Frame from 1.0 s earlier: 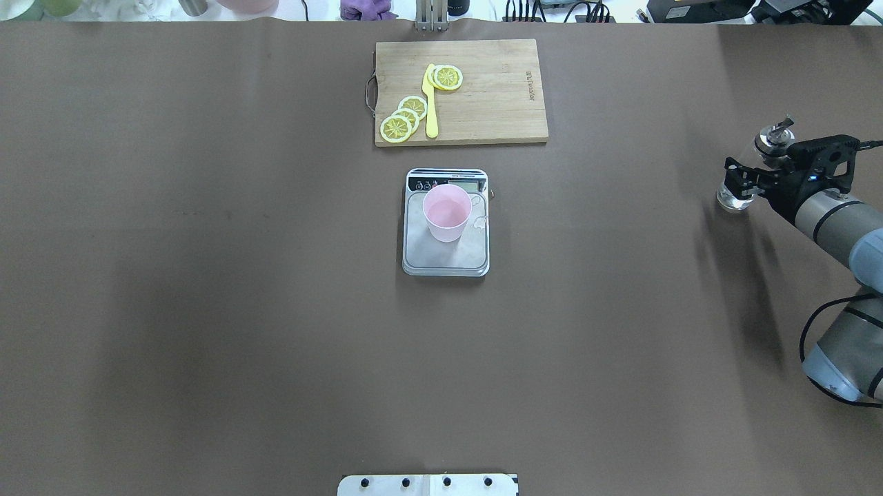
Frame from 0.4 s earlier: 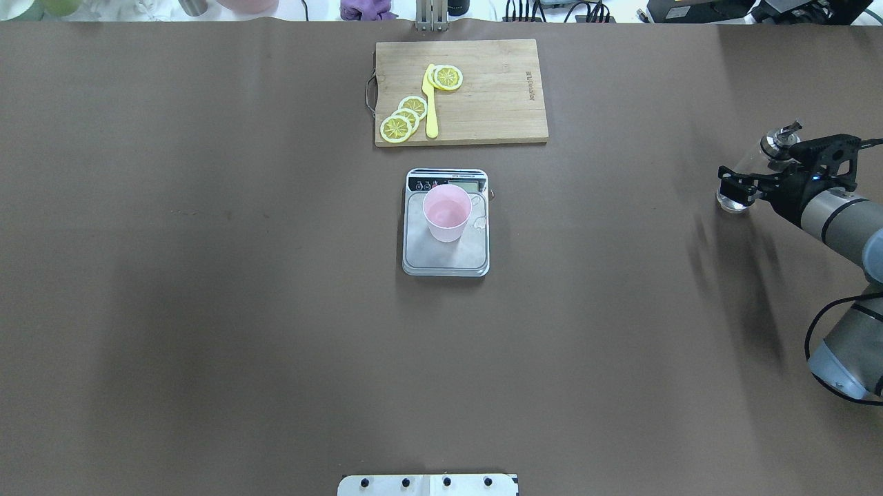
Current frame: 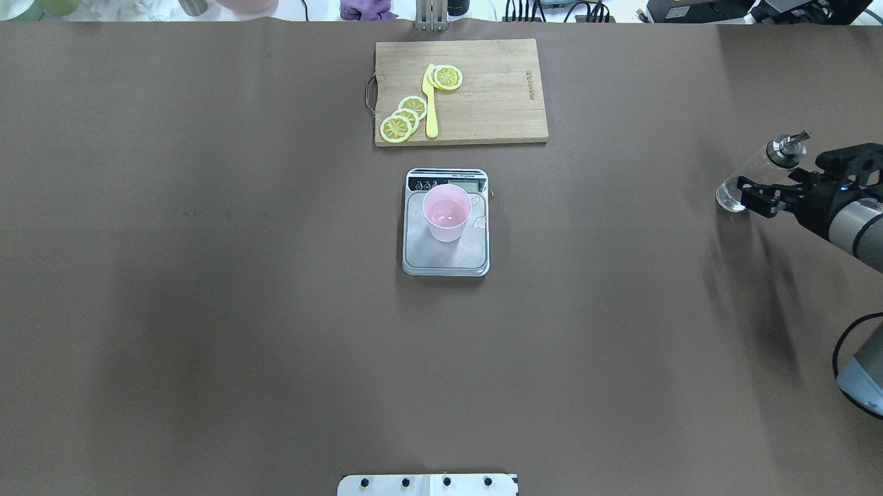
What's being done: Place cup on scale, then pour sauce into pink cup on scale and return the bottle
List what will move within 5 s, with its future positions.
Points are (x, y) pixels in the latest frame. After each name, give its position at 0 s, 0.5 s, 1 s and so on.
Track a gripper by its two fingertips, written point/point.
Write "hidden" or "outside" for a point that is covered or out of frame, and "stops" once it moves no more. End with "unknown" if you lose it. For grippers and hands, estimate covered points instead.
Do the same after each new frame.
robot's right gripper: (740, 182)/(787, 172) (784, 212)/(834, 201) (856, 211)/outside outside outside outside outside outside outside outside outside

